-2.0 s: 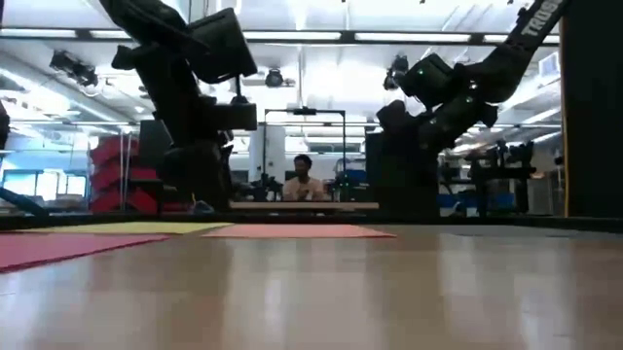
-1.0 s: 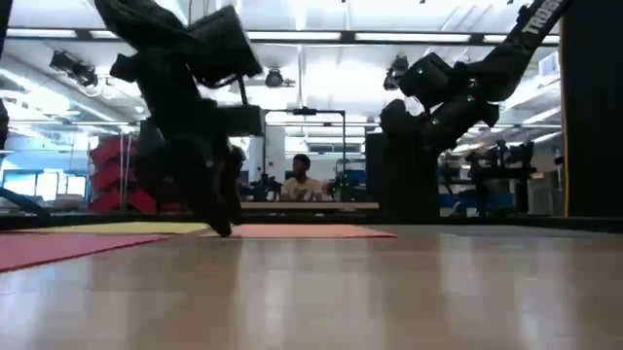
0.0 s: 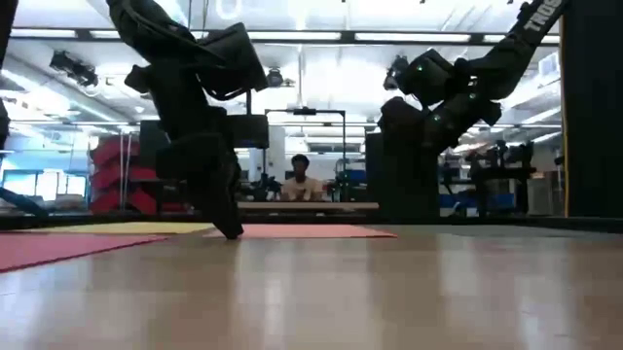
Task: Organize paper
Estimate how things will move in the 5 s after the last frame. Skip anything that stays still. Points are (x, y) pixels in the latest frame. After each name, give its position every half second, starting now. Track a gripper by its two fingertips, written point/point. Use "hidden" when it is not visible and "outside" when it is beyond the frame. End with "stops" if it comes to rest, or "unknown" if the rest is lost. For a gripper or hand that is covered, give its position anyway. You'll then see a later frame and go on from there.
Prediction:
red paper sheet: (297, 230) (299, 230) (301, 229) (306, 229) (309, 226) (310, 226) (310, 226) (310, 224) (305, 220) (302, 216) (301, 214)
orange paper sheet: hidden hidden hidden (311, 232) (311, 229) (311, 230) (311, 231) (311, 231) (305, 231) (298, 230) (296, 230)
robot's left gripper: (233, 245)/(229, 250) (233, 246)/(231, 248) (239, 244)/(237, 246) (247, 241)/(245, 243) (247, 241)/(246, 242) (247, 241)/(246, 242) (247, 241)/(246, 242) (247, 241)/(246, 242) (237, 229)/(235, 230) (271, 197)/(270, 199) (311, 157)/(318, 161)
robot's right gripper: (365, 182)/(371, 194) (388, 194)/(395, 209) (392, 194)/(400, 212) (400, 230)/(410, 246) (382, 213)/(390, 232) (383, 204)/(392, 224) (385, 198)/(393, 219) (372, 192)/(380, 212) (366, 191)/(366, 192) (355, 175)/(355, 175) (350, 170)/(350, 170)

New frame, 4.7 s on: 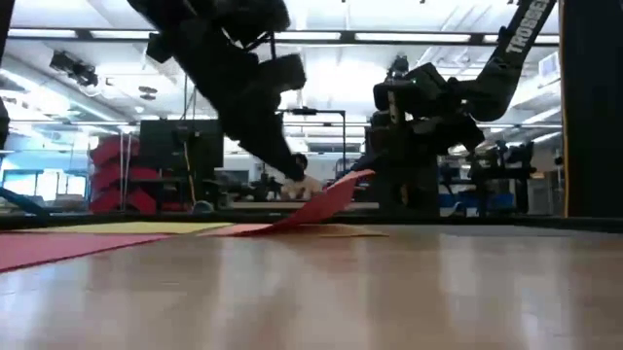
red paper sheet: (301, 214) (301, 213) (301, 213) (305, 211) (314, 208) (323, 204) (325, 206) (324, 210) (326, 210) (321, 211) (317, 208)
robot's left gripper: (298, 176)/(301, 179) (323, 163)/(332, 168) (323, 175)/(333, 187) (312, 177)/(321, 195) (312, 183)/(314, 188) (311, 186)/(311, 186) (309, 190)/(309, 190) (312, 204)/(312, 204) (320, 202)/(320, 202) (313, 204)/(313, 204) (310, 193)/(310, 193)
robot's right gripper: (352, 170)/(352, 170) (349, 169)/(349, 169) (347, 168)/(347, 168) (347, 167)/(347, 167) (348, 165)/(348, 165) (355, 151)/(355, 154) (382, 123)/(379, 142) (376, 133)/(373, 138) (405, 178)/(397, 175) (401, 216)/(393, 206) (375, 197)/(369, 188)

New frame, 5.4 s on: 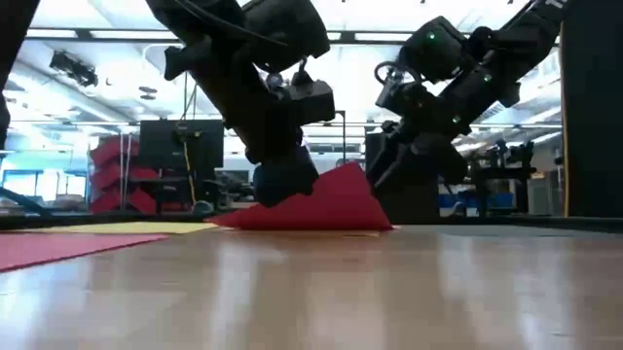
red paper sheet: (315, 205) (322, 199) (323, 199) (322, 200) (322, 202) (321, 205) (325, 202) (329, 200) stops
robot's left gripper: (310, 190)/(310, 190) (323, 177)/(323, 177) (325, 178)/(325, 178) (325, 180)/(325, 180) (322, 185)/(322, 185) (311, 194)/(312, 198) (296, 165)/(298, 173) (326, 148)/(328, 152) (336, 151)/(339, 157) (346, 160)/(349, 166) (340, 166)/(343, 173)
robot's right gripper: (369, 192)/(363, 183) (366, 189)/(362, 180) (365, 187)/(363, 182) (362, 217)/(359, 208) (358, 206)/(357, 200) (359, 200)/(359, 200) (361, 195)/(361, 195) (365, 186)/(365, 186) stops

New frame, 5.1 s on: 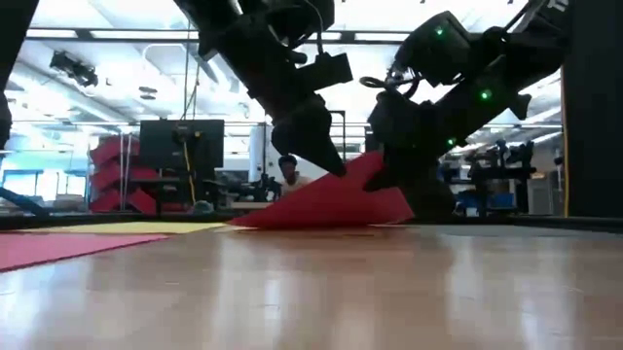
red paper sheet: (331, 200) (332, 200) (332, 200) (332, 200) (332, 200) (329, 197) (326, 193) stops
robot's left gripper: (341, 165)/(344, 172) (339, 156)/(342, 163) (334, 157)/(336, 164) (267, 192)/(264, 201) (246, 180)/(245, 189) (239, 191)/(237, 201) (241, 190)/(239, 200) (240, 189)/(239, 199) (235, 193)/(233, 203) stops
robot's right gripper: (362, 187)/(362, 187) (364, 189)/(364, 189) (364, 189)/(364, 189) (364, 189)/(364, 189) (364, 188)/(364, 188) (360, 184)/(360, 184) (356, 178)/(356, 178) (355, 175)/(355, 175) (357, 177)/(357, 177) (355, 174)/(355, 174) (352, 169)/(352, 169)

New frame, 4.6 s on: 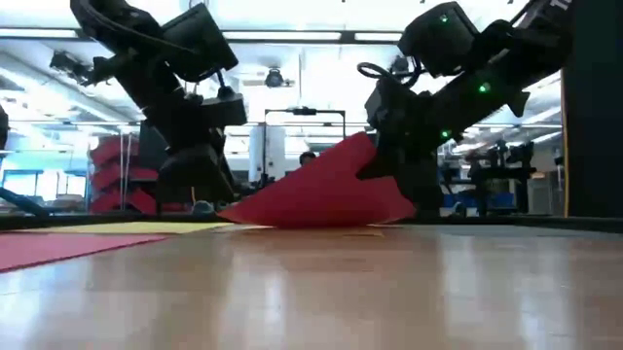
robot's left gripper: (234, 190)/(233, 200) (234, 190)/(233, 200) (227, 196)/(225, 206) (229, 197)/(227, 207) (223, 197)/(221, 207) (225, 193)/(223, 204) (217, 197)/(215, 208) (224, 194)/(222, 205) (219, 195)/(217, 206) stops

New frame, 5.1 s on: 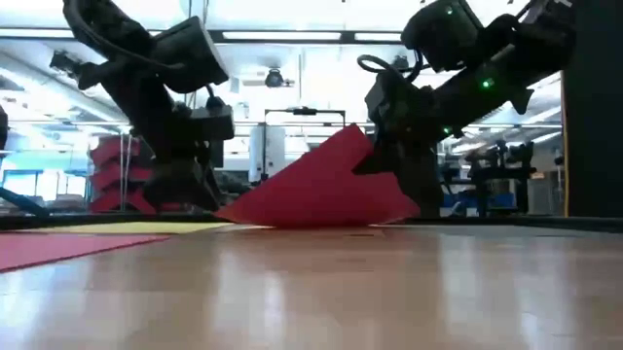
robot's left gripper: (218, 197)/(216, 209) (217, 199)/(215, 212) (216, 201)/(215, 214) (222, 199)/(221, 211) (215, 204)/(214, 216) (225, 198)/(225, 210) (238, 190)/(240, 200) (252, 179)/(255, 189) (267, 184)/(270, 195) (270, 185)/(273, 196) (272, 190)/(272, 190)

